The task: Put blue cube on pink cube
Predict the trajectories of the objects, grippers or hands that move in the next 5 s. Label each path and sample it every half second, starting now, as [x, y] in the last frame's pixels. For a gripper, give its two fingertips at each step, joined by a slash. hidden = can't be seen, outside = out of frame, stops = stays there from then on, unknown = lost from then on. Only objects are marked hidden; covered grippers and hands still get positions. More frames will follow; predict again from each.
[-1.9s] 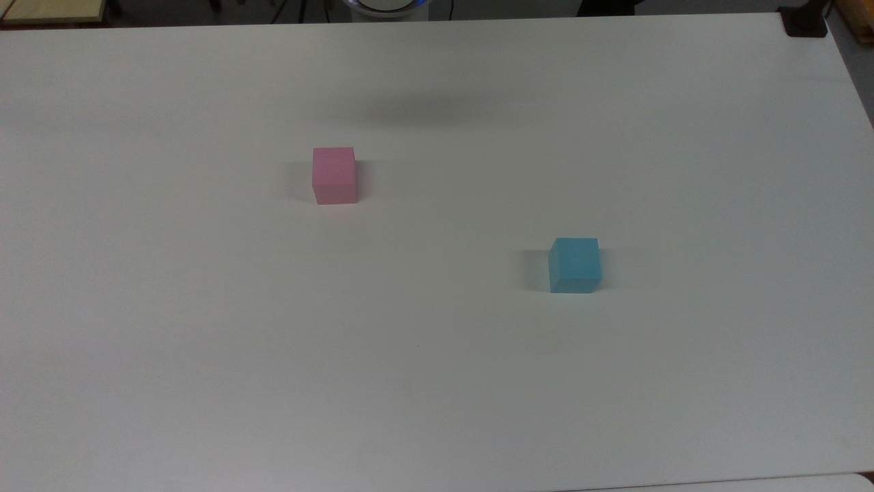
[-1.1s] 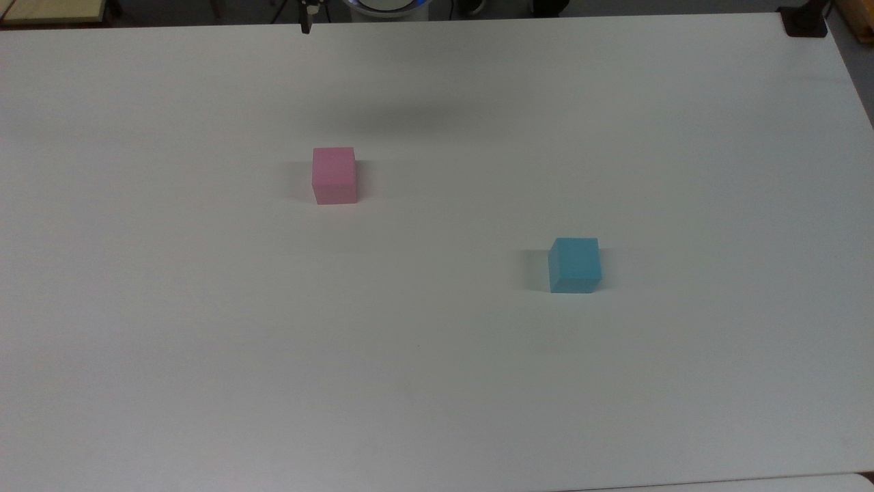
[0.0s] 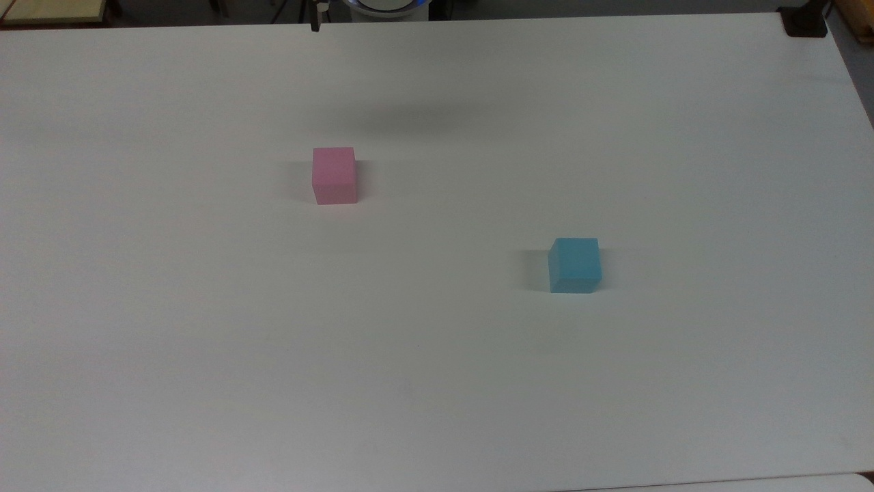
gripper: [233, 11]/[313, 25] [239, 12]/[320, 25] [246, 14]/[327, 26] [266, 19]/[346, 29] [268, 24]/[348, 34] [346, 69]/[420, 68] [441, 151]/[510, 147] [492, 203]/[558, 205] [539, 236]/[603, 240] [560, 257]/[622, 263] [541, 264]/[603, 271]

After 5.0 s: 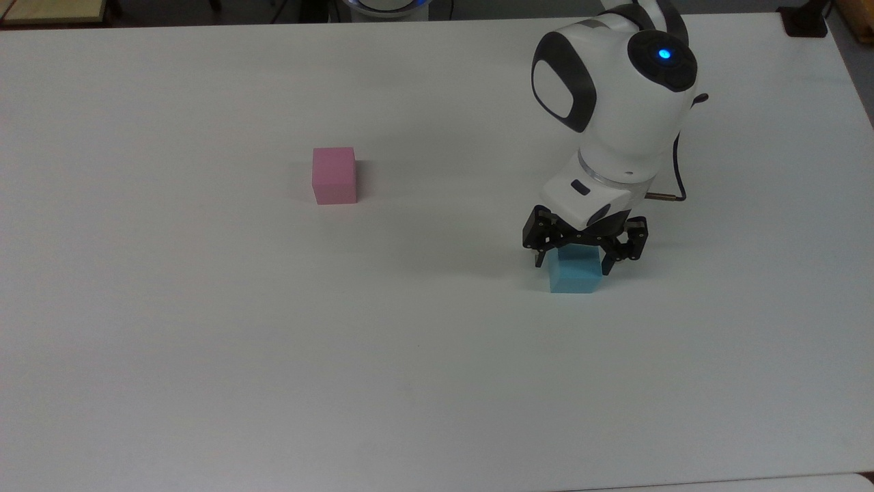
blue cube: [575, 265] [575, 265] [575, 265] [569, 262] [545, 228] [478, 164] [426, 141] [373, 123] [343, 124] [332, 130] [327, 141]
gripper: [541, 264]/[603, 271] [552, 261]/[612, 267] [545, 262]/[600, 269] [553, 262]/[589, 268] [524, 227]/[561, 232] [455, 159]/[495, 162] [406, 135]/[447, 138] [351, 119]/[392, 124] [323, 123]/[362, 127] [302, 126]/[341, 129] [306, 137]/[344, 140]

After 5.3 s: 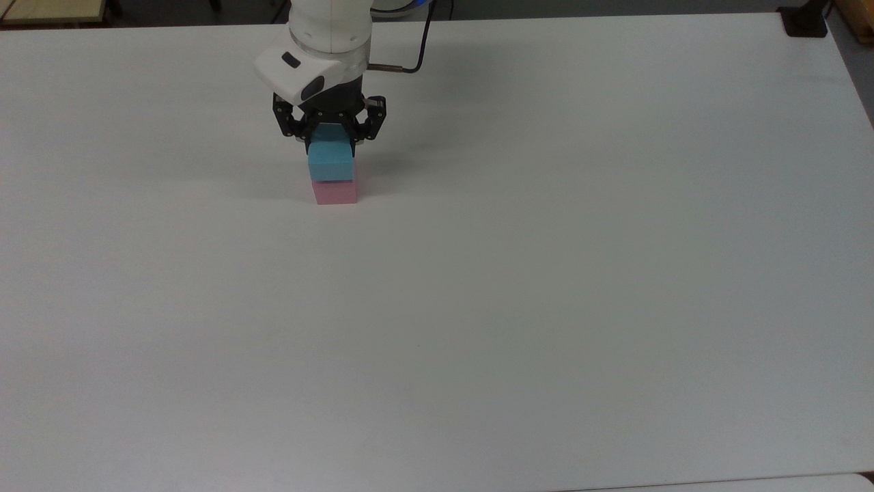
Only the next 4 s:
gripper: [310, 150]/[348, 152] [310, 148]/[348, 150] [310, 144]/[347, 145] [310, 144]/[348, 145] [302, 141]/[357, 143] [292, 124]/[353, 128] [267, 48]/[342, 57] outside outside

